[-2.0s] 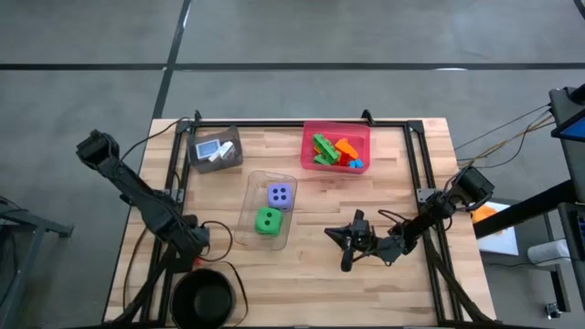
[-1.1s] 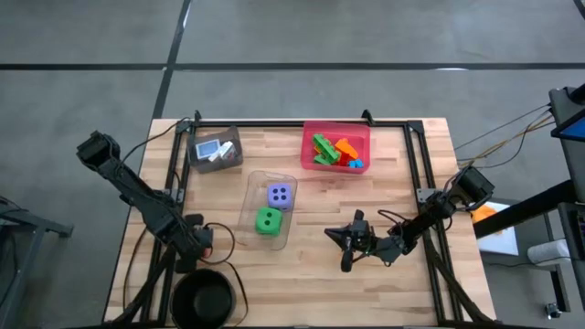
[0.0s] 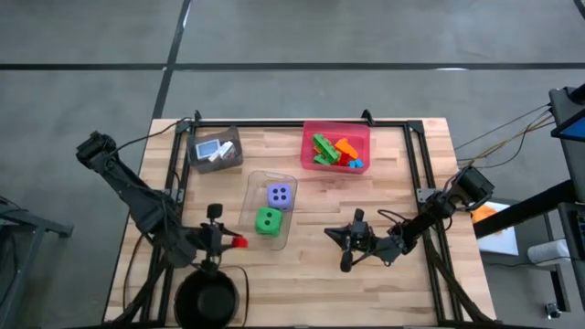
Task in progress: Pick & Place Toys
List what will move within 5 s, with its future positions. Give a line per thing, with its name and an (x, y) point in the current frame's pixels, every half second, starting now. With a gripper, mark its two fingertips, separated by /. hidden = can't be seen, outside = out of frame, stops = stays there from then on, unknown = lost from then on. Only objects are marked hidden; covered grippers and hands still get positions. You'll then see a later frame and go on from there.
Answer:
red toy block: (239, 242) (258, 244) (286, 225) (310, 189) (315, 162) (320, 149) (321, 154) stops
robot's left gripper: (242, 236)/(241, 243) (258, 250)/(256, 257) (291, 224)/(290, 230) (317, 179)/(318, 184) (321, 151)/(324, 154) (314, 146)/(320, 154) (308, 142)/(318, 155) (279, 162)/(280, 183) (245, 179)/(242, 199) (235, 193)/(227, 213) (230, 197)/(221, 218)
robot's right gripper: (324, 230)/(324, 230) (324, 230)/(324, 230) (325, 231)/(325, 231) (325, 231)/(325, 231) (325, 231)/(325, 231) (324, 232)/(324, 232) (323, 228)/(323, 228) (322, 229)/(322, 228) (318, 236)/(318, 236) (344, 237)/(344, 237) (381, 252)/(381, 252)

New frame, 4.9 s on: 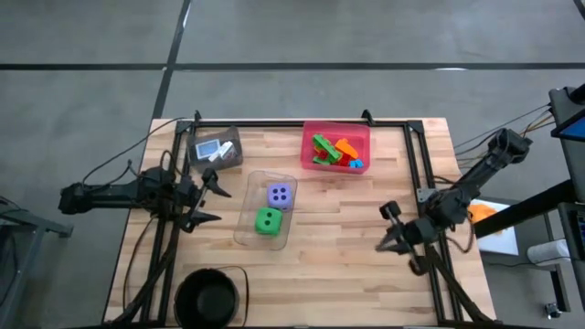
robot's right gripper: (372, 248)/(372, 248) (381, 233)/(381, 233) (378, 211)/(378, 211) (378, 200)/(378, 200) (377, 199)/(377, 199) stops

